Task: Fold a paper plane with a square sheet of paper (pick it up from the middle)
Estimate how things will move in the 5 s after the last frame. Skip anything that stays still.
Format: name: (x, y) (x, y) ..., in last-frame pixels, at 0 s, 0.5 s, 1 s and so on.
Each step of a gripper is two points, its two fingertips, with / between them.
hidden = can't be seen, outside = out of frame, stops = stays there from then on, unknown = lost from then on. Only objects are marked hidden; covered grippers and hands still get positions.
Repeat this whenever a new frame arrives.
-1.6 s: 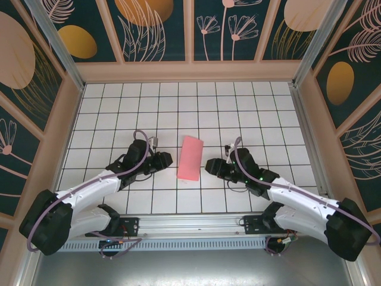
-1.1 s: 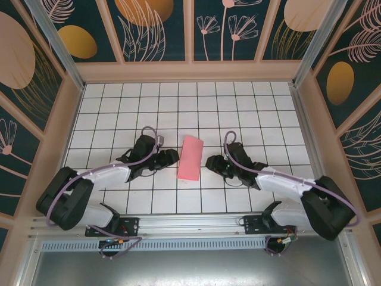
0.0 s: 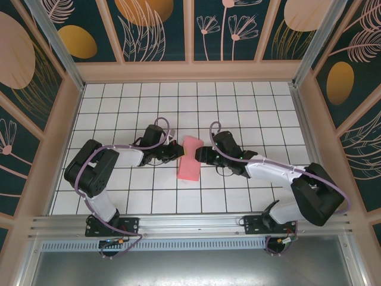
robot's left gripper: (185, 153)/(185, 153) (185, 151)/(185, 151) (184, 152)/(185, 152) (179, 153)/(184, 150) (172, 160)/(175, 158) (181, 172)/(182, 171) (179, 176)/(180, 176) (180, 176)/(180, 176) (182, 172)/(183, 172) (183, 177)/(183, 176) (181, 176)/(182, 176)
robot's right gripper: (196, 154)/(205, 156) (172, 174)/(183, 168) (179, 174)/(187, 170) (183, 171)/(184, 171) (192, 165)/(192, 165) (193, 165)/(193, 165) (196, 168)/(196, 168) (197, 164)/(197, 164) stops

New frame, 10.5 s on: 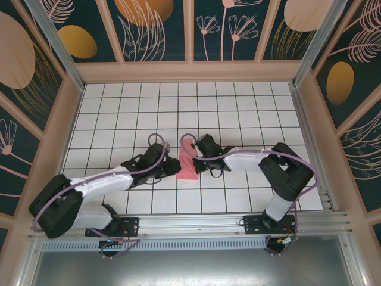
robot's left gripper: (175, 167)/(179, 166) (181, 155)/(184, 153) (187, 156)/(190, 154) (185, 161)/(188, 159) stops
robot's right gripper: (197, 164)/(197, 164) (196, 164)/(197, 164) (196, 164)/(196, 164) (196, 164)/(197, 164) (192, 154)/(199, 152) (188, 167)/(188, 167) (188, 172)/(188, 172) (190, 172)/(190, 172) (191, 173)/(192, 173) (193, 175)/(194, 175) (196, 179)/(197, 179)

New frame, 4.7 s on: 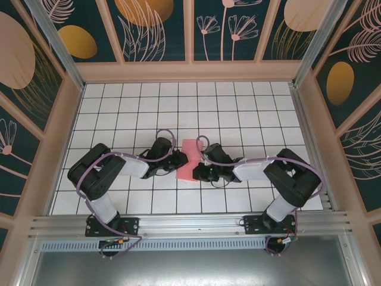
robot's left gripper: (186, 161)/(187, 160) (186, 161)/(187, 160) (186, 161)/(188, 160) (185, 161)/(187, 160) (186, 158)/(190, 156) (188, 163)/(190, 162) (188, 163)/(190, 162) (188, 163)/(190, 162) (186, 162)/(189, 161) (182, 160)/(185, 159) (176, 155)/(178, 153)

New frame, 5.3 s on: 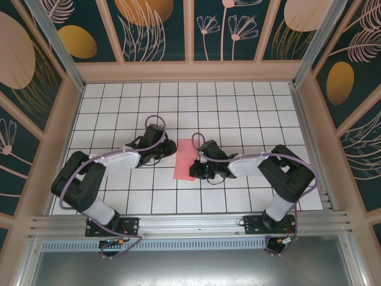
robot's left gripper: (171, 149)/(175, 148) (186, 155)/(188, 154) (182, 162)/(185, 161) (183, 161)/(185, 160) (182, 160)/(183, 160) (183, 160)/(183, 160) (181, 161)/(182, 160) stops
robot's right gripper: (190, 174)/(191, 174) (190, 174)/(191, 174) (190, 174)/(191, 174) (186, 170)/(186, 170) (189, 174)/(190, 174) (195, 181)/(196, 181) (196, 170)/(201, 172) (193, 164)/(199, 167) stops

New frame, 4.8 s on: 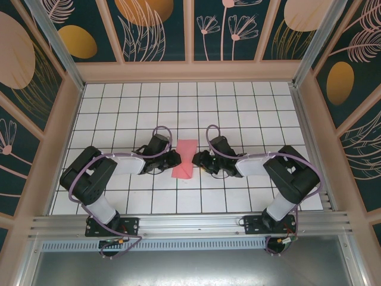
pink folded paper: (185, 159) (185, 159) (184, 158) (196, 146) (208, 142) (207, 151) (201, 155) (200, 156) (200, 157) stops
robot's left gripper: (178, 161)/(180, 160) (178, 161)/(180, 160) (178, 161)/(180, 160) (172, 149)/(174, 148) (149, 151)/(152, 150) (136, 154)/(139, 152) (145, 159)/(150, 156) (171, 146)/(177, 144) (192, 147)/(195, 145) (190, 146)/(192, 145) (187, 145)/(190, 143)
robot's right gripper: (193, 161)/(199, 165) (188, 163)/(193, 166) (187, 162)/(190, 164) (191, 159)/(192, 159) (210, 143)/(211, 143) (193, 165)/(197, 164) (189, 153)/(191, 154) (193, 168)/(194, 168) (193, 170)/(196, 170) stops

